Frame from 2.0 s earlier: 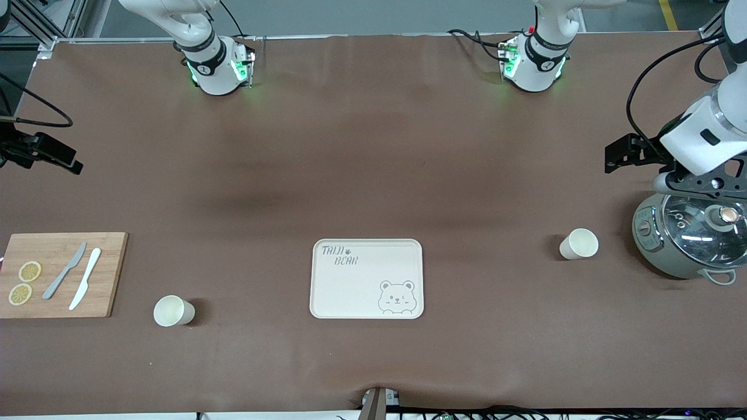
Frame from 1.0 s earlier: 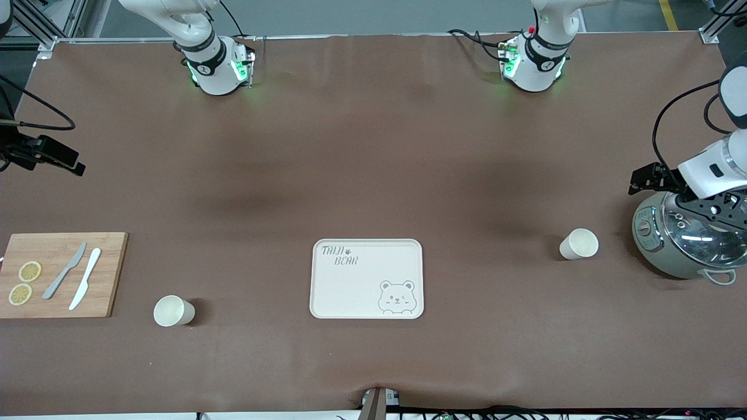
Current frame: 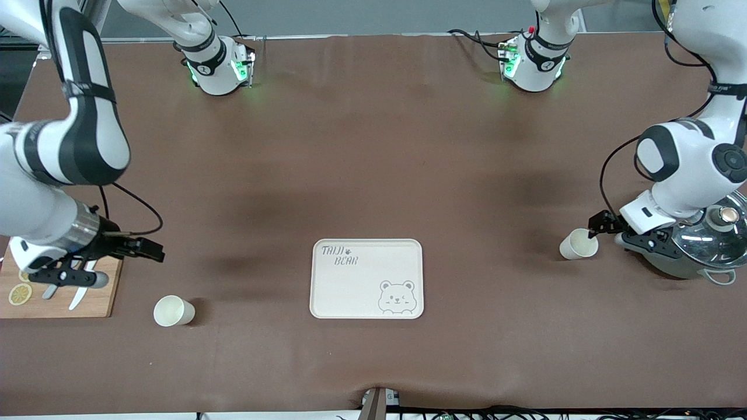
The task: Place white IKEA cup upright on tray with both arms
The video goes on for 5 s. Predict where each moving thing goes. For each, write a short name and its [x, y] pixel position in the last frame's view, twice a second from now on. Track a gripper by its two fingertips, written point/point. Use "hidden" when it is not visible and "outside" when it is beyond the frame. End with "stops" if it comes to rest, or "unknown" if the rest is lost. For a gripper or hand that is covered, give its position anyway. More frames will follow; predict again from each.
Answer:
white cup: [174, 310] [174, 310] [174, 310] [175, 310] [177, 310] [187, 308] [213, 306] [239, 304] [275, 293] [313, 277] [330, 270]
white cup: [579, 244] [579, 244] [579, 244] [579, 244] [577, 250] [555, 262] [505, 267] [456, 272] [420, 265] [399, 254] [404, 257]
robot's left gripper: [592, 236]/[625, 247] [580, 247]/[612, 258] [578, 247]/[610, 258] [576, 247]/[603, 255] [590, 257]/[595, 258] [570, 271]/[571, 271] [500, 284]/[501, 284] [460, 284]/[461, 284] [418, 261]/[419, 261] [406, 254]/[407, 254] [413, 260]/[414, 260]
robot's right gripper: [124, 254]/[160, 257] [145, 290]/[180, 292] [162, 307]/[196, 308] [167, 313]/[200, 313] [176, 314]/[193, 313] [183, 314]/[184, 314] [198, 316]/[199, 316] [240, 310]/[241, 310] [290, 300]/[291, 300] [316, 288]/[317, 288] [334, 277]/[335, 278]

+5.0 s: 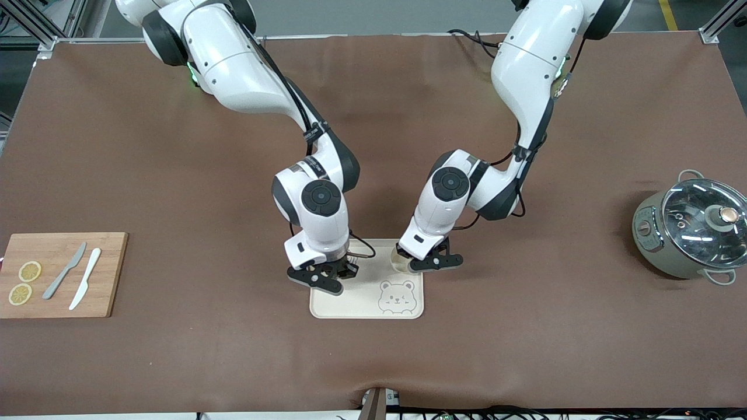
robot's left gripper: [413, 260]/[414, 259] [412, 264]/[424, 262] [437, 260]/[471, 252] [539, 274]/[578, 272] [593, 273]/[634, 275] [591, 182]/[640, 187] [585, 144]/[635, 149] [597, 158]/[645, 162] [612, 154]/[660, 159] [613, 147]/[662, 151] [615, 148]/[664, 153]
robot's right gripper: [334, 278]/[335, 278] [338, 275]/[341, 276] [324, 275]/[346, 283] [301, 281]/[332, 294] [250, 291]/[284, 303] [194, 295]/[232, 300] [126, 278]/[168, 280] [88, 250]/[131, 252] [68, 212]/[113, 215] [61, 187]/[107, 189] [47, 179]/[93, 183]

